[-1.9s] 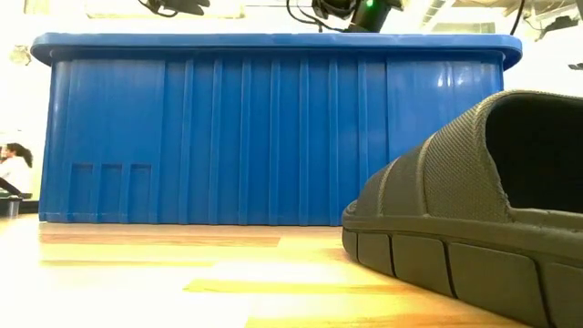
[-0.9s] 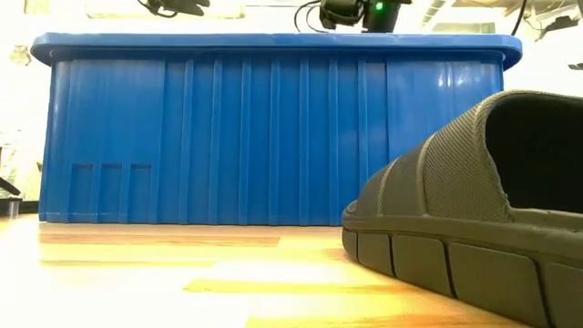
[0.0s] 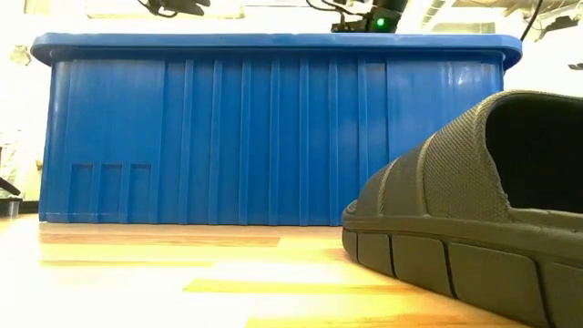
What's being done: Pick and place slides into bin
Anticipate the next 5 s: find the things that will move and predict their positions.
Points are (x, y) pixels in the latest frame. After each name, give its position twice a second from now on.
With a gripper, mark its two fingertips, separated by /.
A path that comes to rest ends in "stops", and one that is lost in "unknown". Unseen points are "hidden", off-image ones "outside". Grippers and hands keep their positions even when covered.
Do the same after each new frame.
right gripper: (353, 128)/(385, 130) (369, 135)/(401, 137) (381, 144)/(412, 146) (386, 150)/(417, 152) (388, 153)/(419, 155) (390, 155)/(421, 157) (391, 155)/(422, 157) (392, 153)/(423, 155) (383, 111)/(412, 111) (380, 37)/(415, 29) outside

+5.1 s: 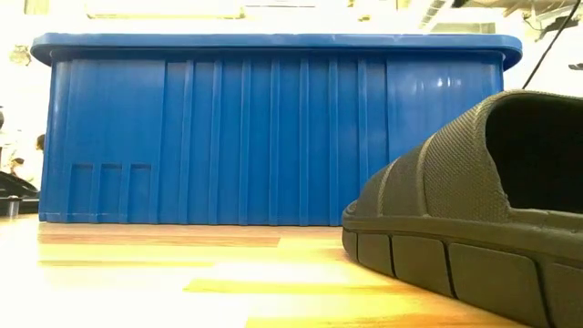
black slide sandal: hidden hidden hidden hidden hidden hidden hidden hidden (578, 56) hidden (373, 18)

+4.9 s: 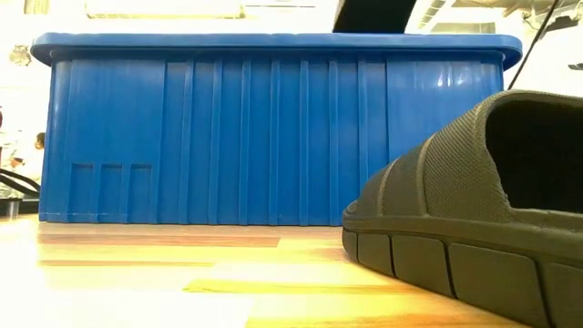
left gripper: outside outside outside outside (224, 7)/(232, 1) (223, 13)/(233, 4) (222, 15)/(232, 6) (221, 17)/(230, 10) (218, 22)/(226, 15) stops
right gripper: (366, 23)/(379, 23) (351, 109)/(363, 111) (359, 139)/(372, 140) (357, 159)/(369, 161) (342, 170)/(359, 172) (328, 172)/(351, 174) (325, 170)/(351, 171) (329, 169)/(357, 170) (339, 169)/(366, 170) (353, 173)/(379, 175) (355, 173)/(381, 175)

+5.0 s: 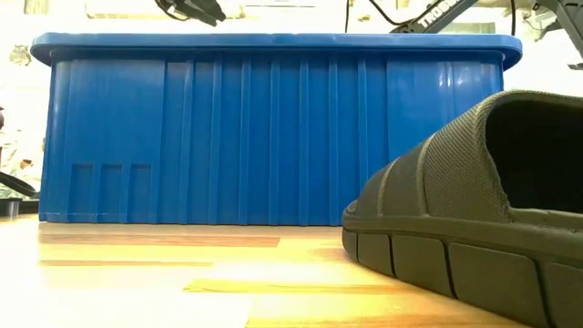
right gripper: (355, 173)/(381, 175) (383, 159)/(406, 161) (386, 140)/(409, 142) (378, 133)/(402, 135) (373, 127)/(397, 129) (371, 124)/(395, 126) (369, 121)/(393, 123) (373, 128)/(397, 129) (366, 138)/(390, 140) (364, 142)/(388, 144) (361, 138)/(386, 140)

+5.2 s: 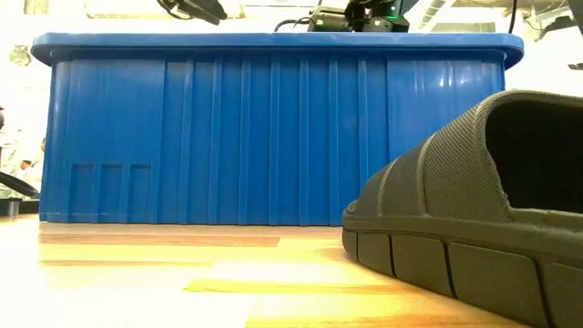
black slide sandal: (501, 210) (501, 210) (501, 210) (501, 210) (501, 210) (501, 210) (501, 210) (501, 210) (485, 214) (473, 146) (443, 63)
left gripper: (219, 24)/(227, 17) (219, 24)/(227, 17) outside outside outside outside outside (210, 6)/(214, 2) (210, 7)/(213, 3) (208, 9)/(212, 5) (207, 11)/(212, 7)
right gripper: (360, 137)/(385, 138) (355, 123)/(384, 125) outside outside outside outside outside (488, 22)/(496, 73) (459, 98)/(511, 125) outside outside

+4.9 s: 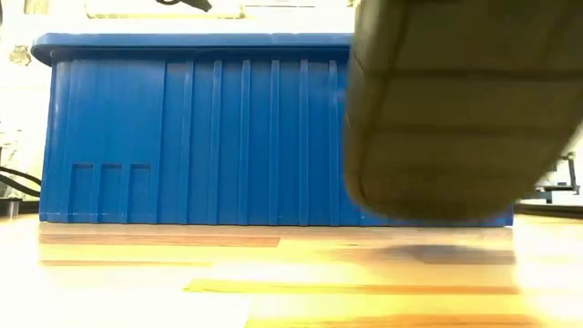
black slide sandal: (465, 77) (357, 5) (323, 3) (313, 18) hidden hidden hidden hidden hidden hidden hidden
right gripper: outside outside outside (308, 26)/(321, 26) (321, 98)/(333, 100) (317, 96)/(344, 105) (319, 106)/(347, 114) (321, 117)/(350, 123) (323, 128)/(353, 132) (320, 120)/(350, 126) (316, 112)/(346, 119)

